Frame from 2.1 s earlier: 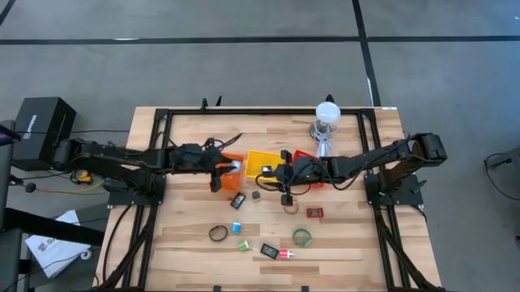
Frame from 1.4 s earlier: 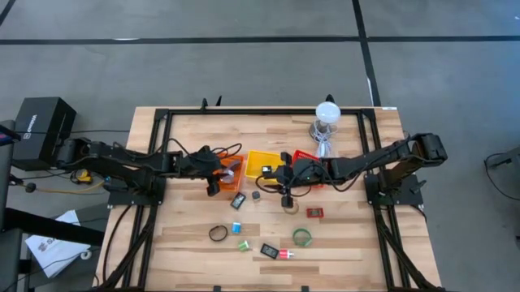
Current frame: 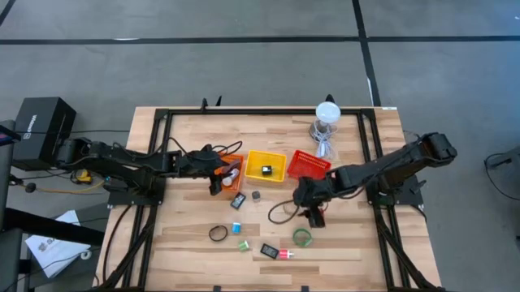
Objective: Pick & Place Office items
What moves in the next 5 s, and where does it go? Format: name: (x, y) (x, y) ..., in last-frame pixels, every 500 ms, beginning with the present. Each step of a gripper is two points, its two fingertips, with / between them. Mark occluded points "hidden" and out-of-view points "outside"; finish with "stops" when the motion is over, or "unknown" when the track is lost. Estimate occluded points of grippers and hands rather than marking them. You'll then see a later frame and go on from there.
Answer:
robot's right gripper: (298, 217)/(296, 206) (309, 219)/(308, 209) (314, 216)/(314, 207) (314, 217)/(314, 207) (315, 216)/(315, 209) (311, 197)/(310, 190) (311, 165)/(311, 158) (305, 169)/(306, 162) (301, 170)/(304, 163) (300, 172)/(303, 162) (297, 173)/(299, 162)

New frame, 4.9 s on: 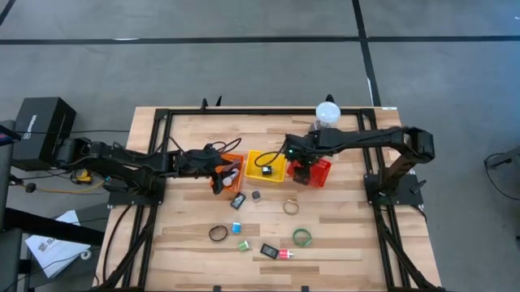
black ring: (218, 234) (218, 234) (218, 234) (215, 236) (211, 239) (207, 240) (207, 231) (219, 216) (223, 198) (224, 179) (224, 168)
robot's left gripper: (232, 164)/(235, 172) (234, 191)/(234, 200) (227, 215)/(226, 225) (224, 220)/(223, 229) (221, 227)/(218, 237) (216, 232)/(212, 240) (213, 234)/(212, 235) (223, 218)/(223, 218) (229, 165)/(229, 166) (227, 158)/(228, 161) (236, 160)/(238, 168)
robot's right gripper: (297, 171)/(300, 160) (302, 181)/(303, 168) (290, 184)/(290, 170) stops

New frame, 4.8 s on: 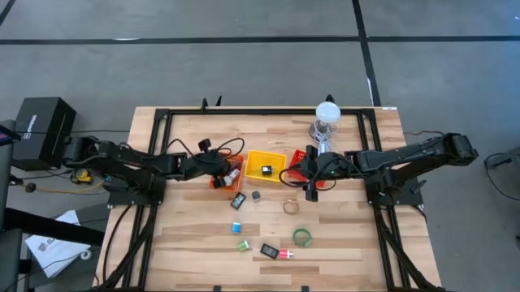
grey charger plug: (256, 195) (256, 195) (256, 195) (256, 195) (256, 195) (256, 195) (256, 195) (256, 193) (256, 185) (257, 176) (256, 169)
robot's left gripper: (228, 156)/(230, 162) (240, 189)/(240, 198) (254, 194)/(255, 205) (255, 189)/(257, 200) (254, 191)/(256, 200) (255, 193)/(255, 197) (255, 195)/(255, 195) (255, 195)/(255, 195) (258, 176)/(258, 176) (258, 167)/(258, 167) (256, 165)/(257, 167)

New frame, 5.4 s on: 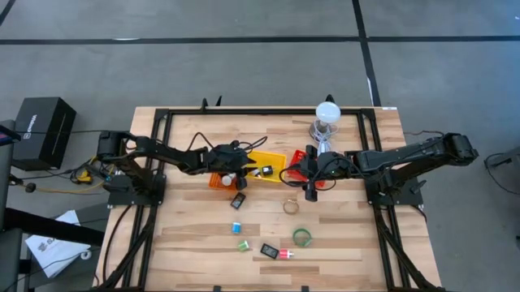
robot's left gripper: (256, 164)/(257, 169) (258, 172)/(259, 177) (259, 182)/(259, 187) (251, 180)/(251, 186) (249, 184)/(249, 190) (251, 182)/(251, 187) stops
robot's right gripper: (288, 182)/(289, 168) (287, 181)/(288, 168) (283, 181)/(286, 170) (265, 230)/(267, 216) (268, 258)/(270, 244) (265, 256)/(269, 243) (266, 259)/(271, 246) (267, 257)/(272, 244) stops

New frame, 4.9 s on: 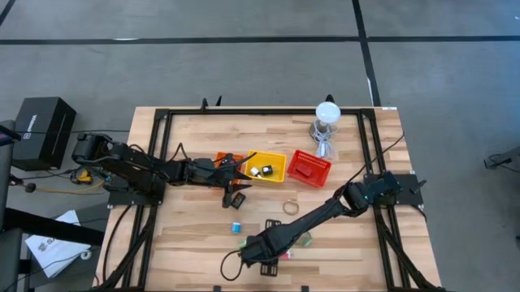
robot's left gripper: (252, 180)/(252, 186) (252, 180)/(252, 186) (252, 180)/(252, 186) (252, 180)/(252, 186) (252, 180)/(252, 186) (251, 182)/(251, 187) (248, 196)/(247, 201) (246, 205)/(245, 211) stops
robot's right gripper: (269, 256)/(270, 246) (277, 245)/(277, 243) (287, 215)/(288, 212) (300, 184)/(301, 181) (312, 171)/(314, 169) (309, 170)/(312, 166) (300, 177)/(304, 169) (292, 194)/(295, 186) (286, 215)/(287, 206) (287, 220)/(288, 214) (287, 216)/(288, 209)

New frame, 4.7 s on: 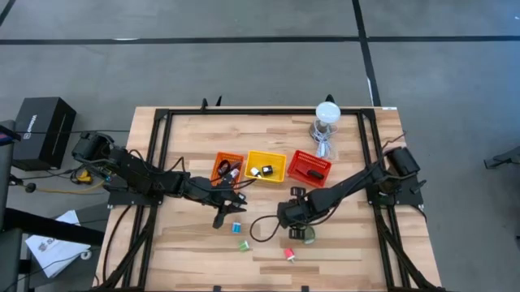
robot's left gripper: (247, 205)/(246, 210) (247, 205)/(246, 210) (247, 205)/(246, 210) (247, 205)/(246, 210) (248, 205)/(246, 213) (254, 216)/(251, 226) (260, 220)/(257, 228) (260, 219)/(258, 226) stops
robot's right gripper: (288, 218)/(288, 212) (287, 218)/(288, 212) (288, 218)/(288, 213) (285, 218)/(285, 217) (264, 220)/(264, 220) (265, 224)/(265, 224) (264, 225)/(264, 225) (259, 223)/(259, 223) stops

